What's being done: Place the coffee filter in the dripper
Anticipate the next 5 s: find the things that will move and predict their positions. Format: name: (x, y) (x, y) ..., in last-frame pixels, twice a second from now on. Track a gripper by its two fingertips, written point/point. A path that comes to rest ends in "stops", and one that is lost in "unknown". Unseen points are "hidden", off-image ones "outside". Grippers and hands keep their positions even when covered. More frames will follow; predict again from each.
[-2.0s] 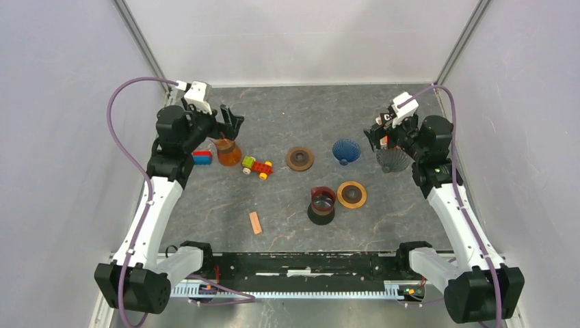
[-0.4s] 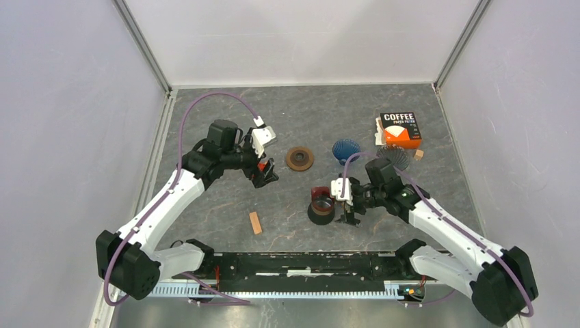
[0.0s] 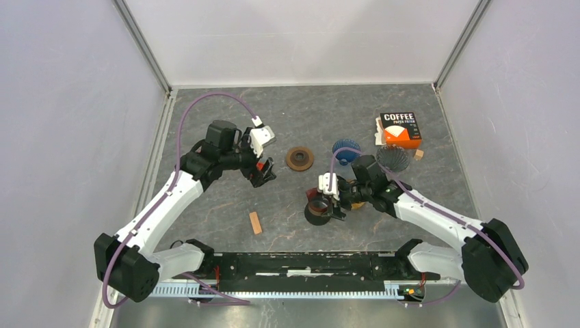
orange wooden ring holder: (352, 194) (352, 194) (352, 194) (352, 194) (351, 194) (350, 195) (350, 194) (350, 182) (341, 143) (336, 128) (336, 132)
robot's left gripper: (263, 156)/(275, 176) (258, 153)/(272, 174) (258, 146)/(274, 165) (260, 143)/(275, 161) (259, 143)/(275, 161) (259, 143)/(275, 161) (260, 142)/(276, 160) (269, 138)/(284, 155) (300, 121)/(315, 132) (323, 124)/(331, 125) (329, 128)/(329, 128)
robot's right gripper: (321, 215)/(320, 192) (313, 206)/(314, 180) (342, 192)/(350, 168) (350, 188)/(357, 171) (348, 201)/(352, 188) (348, 204)/(351, 196) (348, 197)/(348, 197) (349, 191)/(349, 191) (338, 141)/(338, 141) (334, 132)/(334, 132) (333, 139)/(336, 133)

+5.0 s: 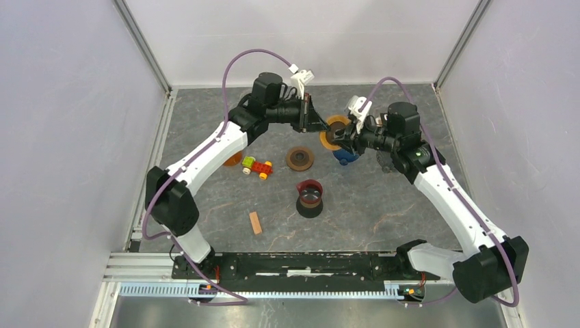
orange wooden ring holder: (336, 132) (296, 110) (295, 136) (303, 131) (308, 135) (310, 149) (312, 162) (312, 176) (310, 185) stops
robot's left gripper: (329, 127)/(329, 127) (292, 114)/(292, 114) (295, 141)/(295, 141) (303, 141)/(303, 141) (309, 144)/(309, 144) (308, 147)/(308, 149) (291, 130)/(299, 149) (262, 92)/(284, 112) (265, 103)/(286, 122) stops
robot's right gripper: (332, 140)/(336, 133) (336, 124)/(351, 109) (328, 140)/(335, 140) (322, 133)/(324, 134) (320, 133)/(320, 133) (319, 136)/(319, 136) (335, 146)/(335, 146) (322, 176)/(322, 176) (321, 182)/(321, 182) stops

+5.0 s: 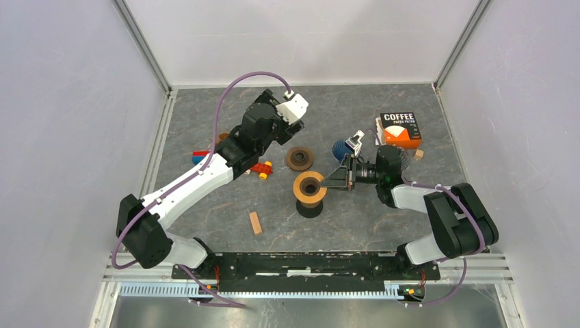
blue ribbed dripper: (345, 151) (345, 151) (345, 151) (345, 151) (345, 151) (345, 151) (345, 152) (343, 146) (337, 134) (321, 150) (319, 151)
robot's left gripper: (266, 102)/(287, 121) (267, 102)/(288, 122) (268, 102)/(288, 122) (269, 104)/(289, 124) (273, 114)/(294, 132) (274, 116)/(295, 134) (274, 115)/(295, 133) (277, 119)/(297, 138) (293, 125)/(306, 145) (302, 133)/(312, 144) (307, 139)/(313, 144)
robot's right gripper: (320, 184)/(320, 185) (321, 184)/(322, 184) (322, 186)/(324, 186) (321, 185)/(326, 183) (347, 145)/(358, 138) (354, 150)/(363, 145) (354, 151)/(358, 148) (356, 136)/(356, 136) (344, 122)/(344, 122) (325, 139)/(325, 139) (324, 140)/(324, 140)

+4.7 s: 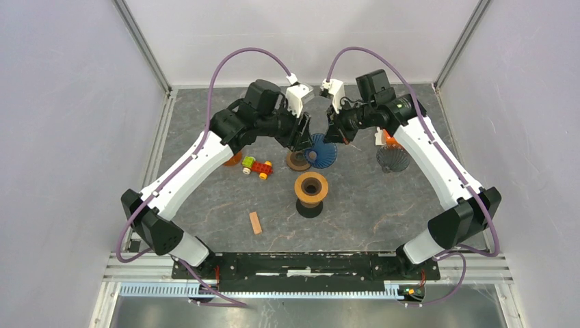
blue ribbed dripper: (320, 150) (319, 152) (318, 153) (317, 156) (311, 168) (309, 177) (310, 178) stops
robot's left gripper: (305, 137)/(314, 145) (308, 142)/(313, 146) (309, 145)/(311, 146) (311, 146)/(312, 147) (305, 159)/(305, 159) (303, 166)/(303, 166) (304, 169)/(304, 169) stops
robot's right gripper: (324, 139)/(324, 139) (324, 141)/(324, 141) (324, 141)/(324, 141) (322, 144)/(324, 140) (323, 152)/(328, 140) (323, 165)/(326, 153) (320, 173)/(321, 163) (320, 176)/(322, 166) (320, 180)/(322, 171) (320, 181)/(321, 173) (319, 182)/(320, 175)

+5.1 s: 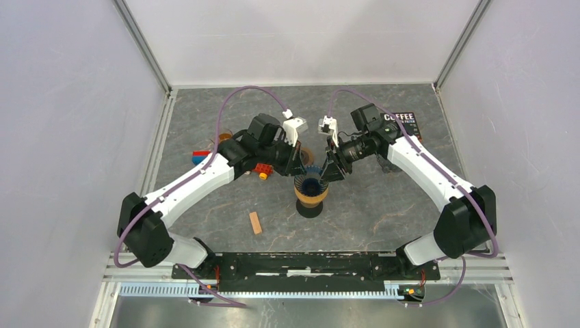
robot's left gripper: (306, 173)/(306, 173) (306, 173)/(306, 173) (307, 172)/(307, 172) (306, 172)/(306, 172) (306, 171)/(306, 171) (307, 173)/(308, 174) (306, 173)/(306, 173) (305, 171)/(306, 173) (300, 165)/(309, 175) (299, 139)/(315, 156) (293, 133)/(310, 149)
robot's right gripper: (319, 182)/(320, 175) (319, 182)/(320, 175) (319, 182)/(320, 176) (318, 181)/(319, 175) (318, 181)/(320, 175) (317, 178)/(320, 167) (316, 177)/(318, 169) (316, 175)/(318, 166) (321, 162)/(326, 147) (364, 130)/(378, 118) (375, 119)/(387, 109)

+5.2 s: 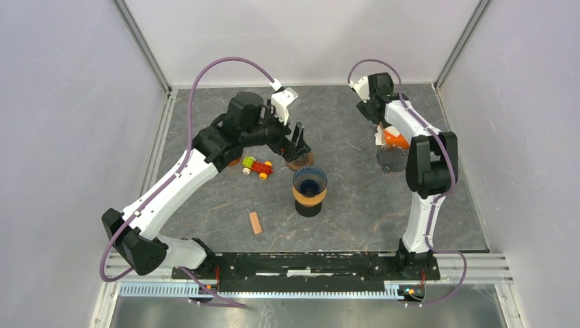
white paper coffee filter: (386, 133) (386, 133) (386, 133) (386, 133) (386, 133) (386, 133) (386, 133) (383, 132) (376, 133) (368, 137) (363, 140)
robot's right gripper: (379, 120)/(391, 110) (383, 123)/(393, 113) (381, 128)/(391, 118) (374, 131)/(383, 122) (373, 136)/(380, 128) (376, 139)/(380, 133) (379, 136)/(380, 134) (374, 133)/(374, 133) (370, 129)/(370, 129) (353, 140)/(353, 140) (352, 126)/(352, 126)

